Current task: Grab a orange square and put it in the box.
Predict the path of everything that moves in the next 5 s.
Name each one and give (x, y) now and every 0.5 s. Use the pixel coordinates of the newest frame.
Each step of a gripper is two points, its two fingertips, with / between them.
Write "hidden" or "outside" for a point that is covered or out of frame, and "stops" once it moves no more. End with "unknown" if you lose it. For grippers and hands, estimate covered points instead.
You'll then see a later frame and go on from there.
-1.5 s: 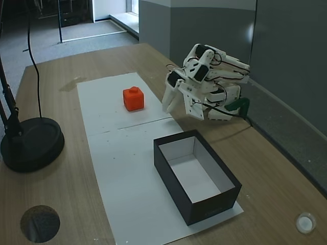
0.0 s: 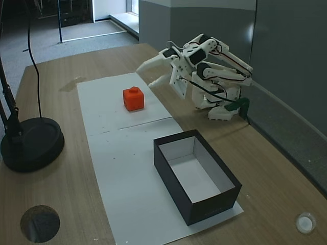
orange cube: (133, 99) (133, 99) (133, 99) (133, 99) (155, 99) (177, 98) (201, 113) (207, 127) (190, 156) (187, 161) (188, 158)
white robot gripper: (136, 71)/(149, 86) (121, 63)/(143, 78) (118, 89)/(143, 93) (119, 99)/(144, 101) (141, 101)/(162, 100) (164, 103)/(179, 99) (191, 121)/(198, 112) (198, 136)/(203, 124) (198, 140)/(202, 124) (187, 110)/(190, 100) (173, 72)/(175, 69)

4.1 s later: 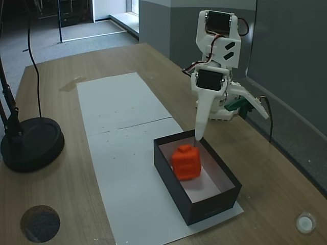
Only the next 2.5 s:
orange cube: (186, 163) (187, 160) (189, 157) stops
white robot gripper: (198, 140)/(202, 124) (184, 103)/(187, 94) (171, 65)/(172, 63) (160, 41)/(160, 44) (161, 70)/(163, 73) (163, 99)/(166, 101)

